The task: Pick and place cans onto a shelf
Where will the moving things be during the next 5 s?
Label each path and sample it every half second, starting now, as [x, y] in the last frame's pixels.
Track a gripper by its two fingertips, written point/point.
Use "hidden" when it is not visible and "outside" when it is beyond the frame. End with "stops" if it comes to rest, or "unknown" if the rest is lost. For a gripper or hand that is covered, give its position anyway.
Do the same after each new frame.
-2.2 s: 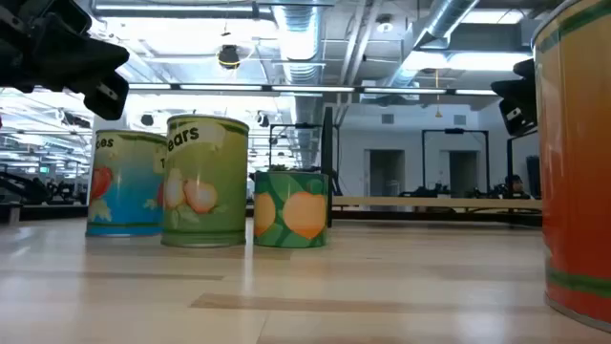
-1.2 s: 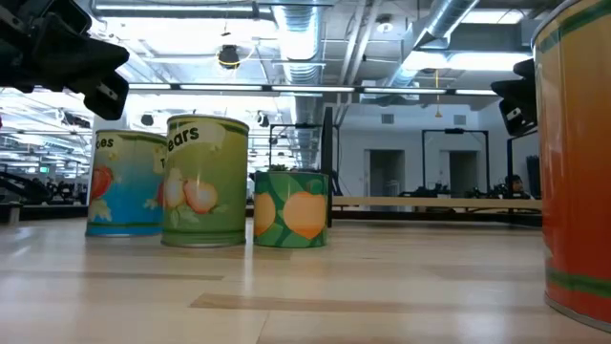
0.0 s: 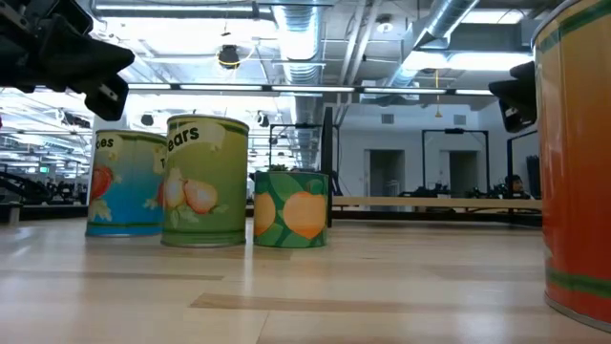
robot's left gripper: [131, 59]/[131, 59] [148, 56]/[148, 56] outside [204, 33]/[204, 33] [202, 106]/[202, 106] [193, 127]/[190, 127] [166, 118]/[153, 115] [146, 140]/[135, 138] [139, 143]/[128, 139] [130, 151]/[121, 147] [126, 154]/[124, 153]
robot's right gripper: [514, 72]/[492, 91] [509, 22]/[487, 42] outside outside outside outside outside/[441, 13] stops

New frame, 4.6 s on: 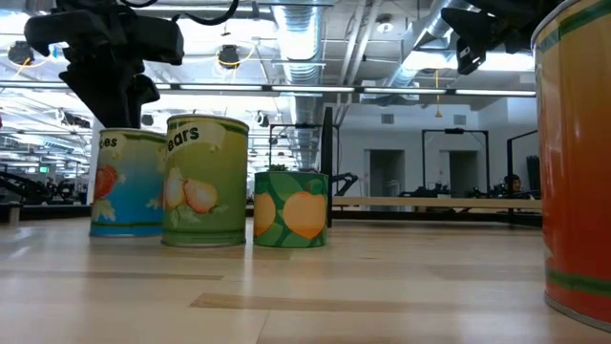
blue tomato can: [130, 183] [136, 174] [183, 134] [264, 107] [337, 93] [375, 107] [368, 142] [367, 151] [374, 154] stops
robot's left gripper: [130, 156]/[121, 152] [127, 153]/[126, 153] [195, 88]/[195, 88] [256, 65]/[256, 65] [325, 60]/[325, 60] [372, 66]/[372, 66] [361, 117]/[361, 117] [358, 123]/[358, 123] [365, 124]/[365, 124] stops
robot's right gripper: outside/[441, 12] outside/[441, 12] outside/[442, 6] outside outside outside outside stops

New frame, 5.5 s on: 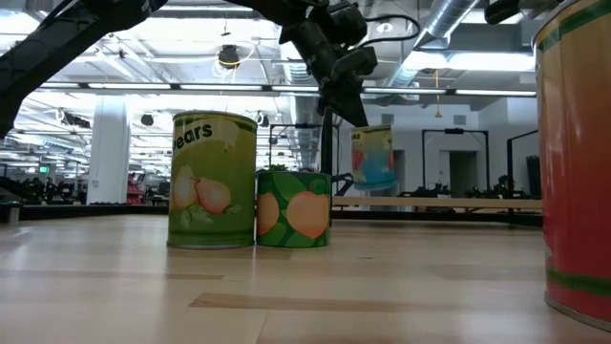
blue tomato can: [373, 158] [371, 162] [369, 166] [368, 168] [368, 169] [366, 170] stops
robot's left gripper: [364, 127]/[364, 127] [367, 126]/[370, 124] [388, 138]/[388, 138] [378, 145]/[378, 145] [376, 145]/[376, 145] [368, 147]/[368, 147] [397, 144]/[397, 144] [394, 153]/[394, 153] [383, 159]/[383, 159] [375, 161]/[375, 161] [347, 78]/[347, 78]

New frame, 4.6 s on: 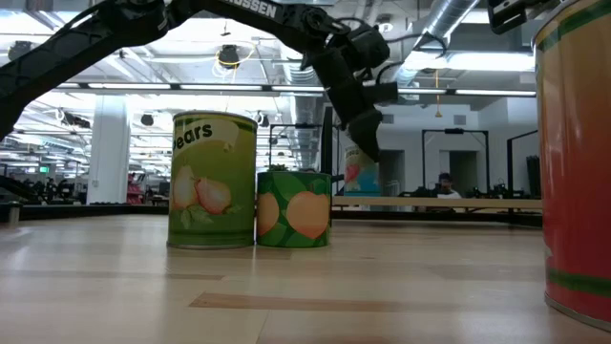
robot's left gripper: [379, 157]/[379, 157] [321, 65]/[321, 65] [249, 96]/[249, 96] [252, 107]/[252, 107] [261, 103]/[261, 103] stops
robot's right gripper: outside outside [391, 65]/[397, 69] [397, 131]/[401, 133] [382, 153]/[383, 153] [375, 149]/[376, 149] [377, 145]/[378, 145] [381, 147]/[382, 147] [386, 151]/[387, 151] [390, 146]/[391, 147] [389, 153]/[390, 153]

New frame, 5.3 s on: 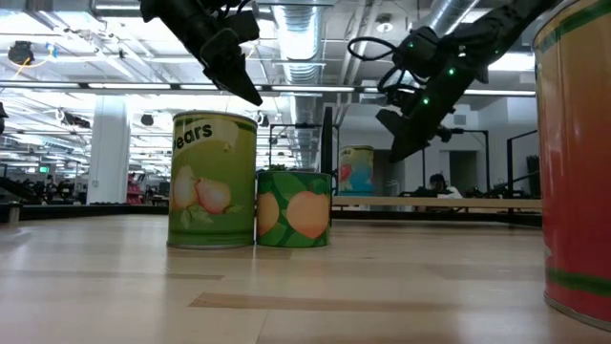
green pears can: [213, 181] [213, 181] [213, 181] [213, 181] [238, 181] [280, 182] [338, 184] [439, 191] stops
short green peach can: [294, 209] [294, 209] [294, 209] [294, 209] [316, 209] [351, 210] [404, 211] [500, 212] stops
red and orange green beans can: [587, 164] [587, 164] [587, 164] [587, 164] [587, 164] [587, 164] [587, 164] [587, 164] [587, 164] [577, 164] [497, 166]
robot's left gripper: [260, 103]/[260, 103] [260, 103]/[260, 103] [260, 103]/[260, 103] [263, 90]/[263, 90] [217, 101]/[215, 97] [132, 135]/[132, 135] [308, 159]/[308, 159] [242, 139]/[242, 139] [284, 122]/[284, 122] [311, 86]/[311, 86] [308, 85]/[308, 85]
robot's right gripper: [389, 162]/[390, 162] [379, 158]/[380, 158] [369, 151]/[370, 152] [405, 127]/[405, 129] [450, 112]/[450, 114] [450, 108]/[449, 109] [449, 108]/[448, 109] [510, 96]/[508, 98] outside outside [508, 102]/[505, 104]

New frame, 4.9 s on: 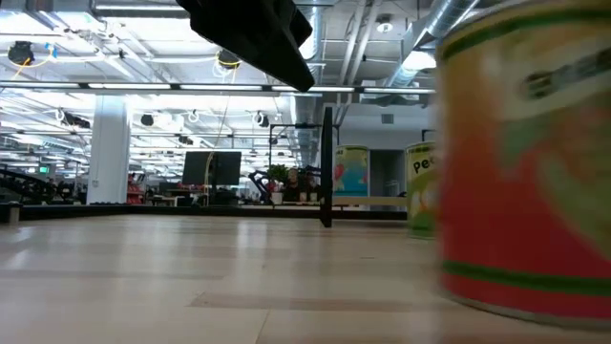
red and orange green beans can: [537, 162] [338, 183] [336, 183] [373, 187] [380, 189] [380, 189] [380, 189] [380, 189] [380, 189] [363, 188] [359, 187]
robot's left gripper: [309, 85]/[309, 85] [265, 89]/[265, 89] [309, 197]/[309, 197] [351, 173]/[351, 173] [274, 126]/[274, 126] [228, 180]/[228, 180] [240, 178]/[240, 178] [236, 180]/[236, 180] [225, 182]/[225, 182] [221, 182]/[221, 182] [220, 183]/[220, 183]
robot's right gripper: outside [432, 88]/[432, 90] [508, 5]/[507, 8] [486, 44]/[486, 45] [448, 89]/[449, 89] [429, 122]/[429, 122] [390, 106]/[389, 108] [379, 121]/[376, 126] [377, 117]/[369, 130] [371, 153]/[367, 162] [374, 159]/[372, 164]

